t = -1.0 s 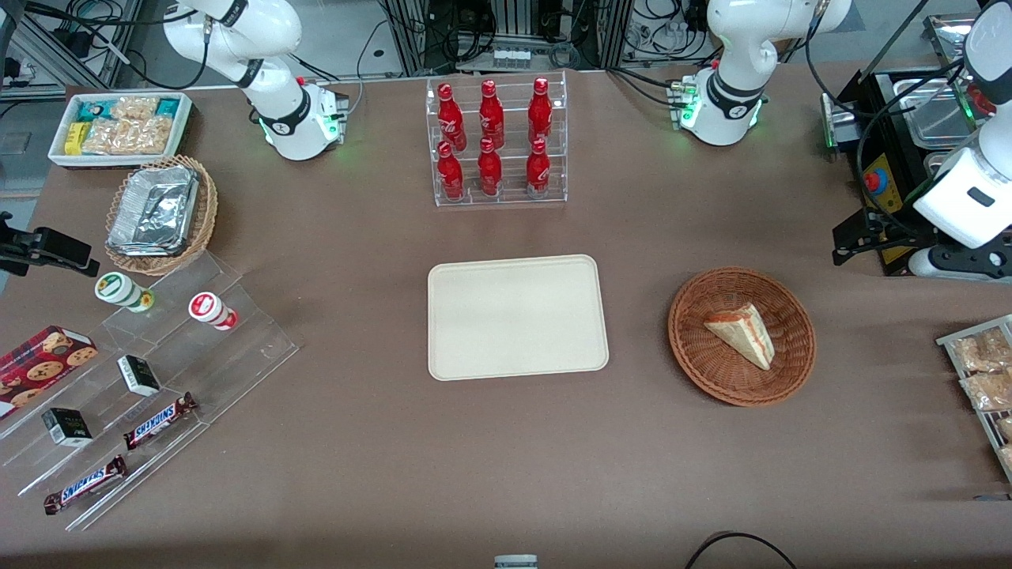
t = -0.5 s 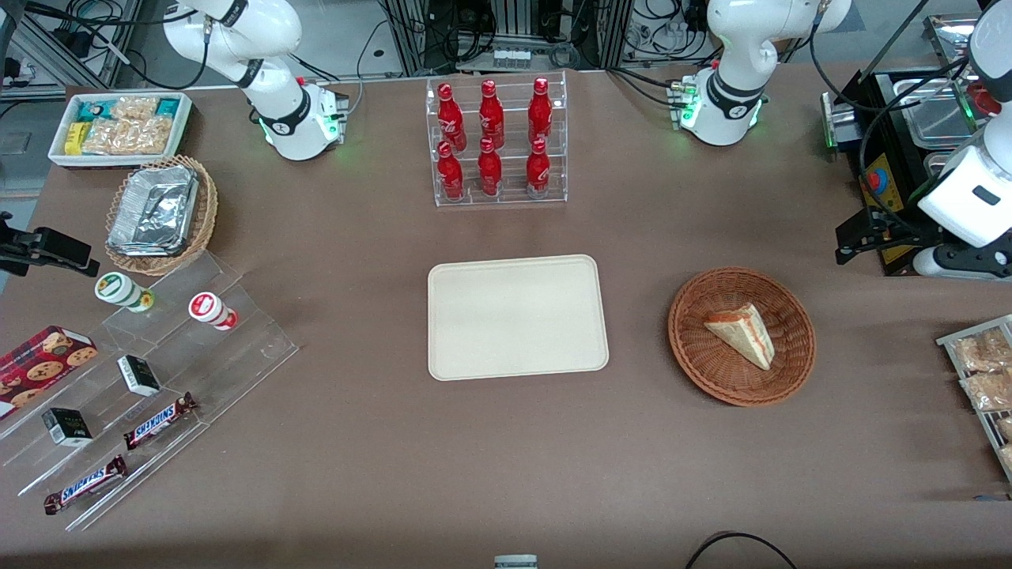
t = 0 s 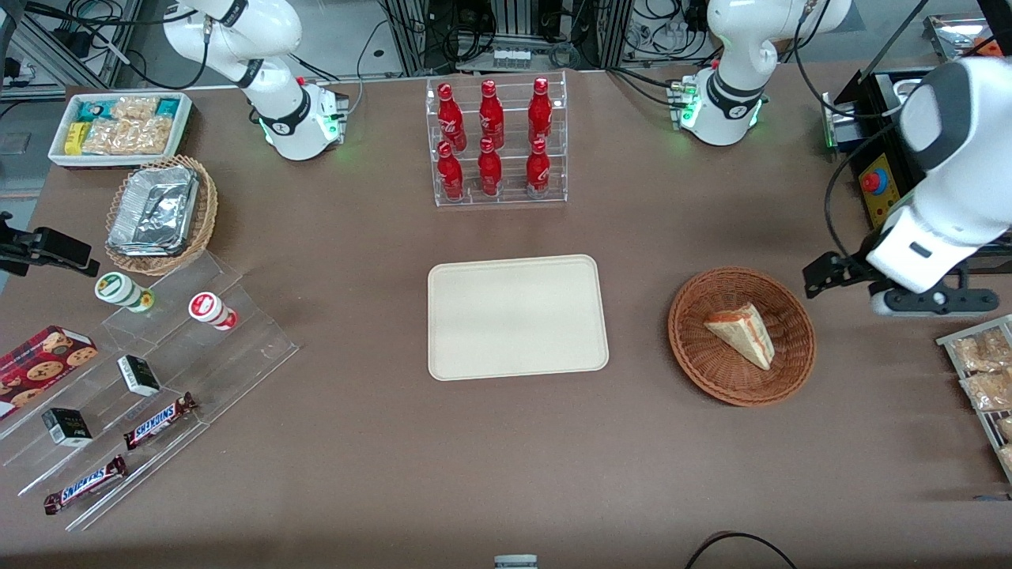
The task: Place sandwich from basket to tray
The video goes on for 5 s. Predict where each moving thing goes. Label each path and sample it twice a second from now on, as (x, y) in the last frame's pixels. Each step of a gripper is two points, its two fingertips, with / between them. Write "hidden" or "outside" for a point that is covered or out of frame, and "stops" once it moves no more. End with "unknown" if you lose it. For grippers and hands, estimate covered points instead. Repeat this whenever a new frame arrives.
triangular sandwich: (743, 333) (743, 333) (743, 333) (743, 333) (743, 333) (751, 337) (720, 320) (615, 304) (539, 305) (514, 312) (510, 315)
gripper: (810, 293)/(868, 292) (759, 316)/(798, 294) (743, 327)/(770, 300) (734, 329)/(759, 303) (729, 335)/(751, 311) (747, 333)/(757, 323) (735, 306)/(743, 301) (596, 268)/(606, 267) (535, 286)/(543, 286) (508, 292)/(516, 292) (506, 299)/(515, 299)

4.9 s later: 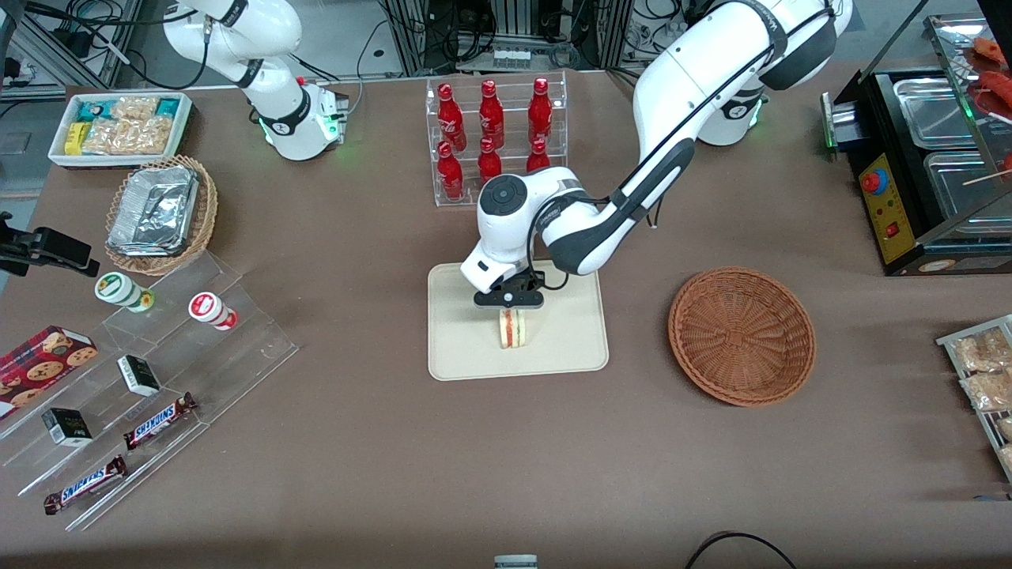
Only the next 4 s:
gripper: (508, 298)/(516, 298) (496, 301)/(522, 300) (489, 295)/(535, 291) (524, 281)/(575, 270) (617, 275)/(675, 265) (742, 244)/(807, 241) (827, 199)/(894, 202) (819, 213)/(887, 219) (851, 234)/(919, 233)

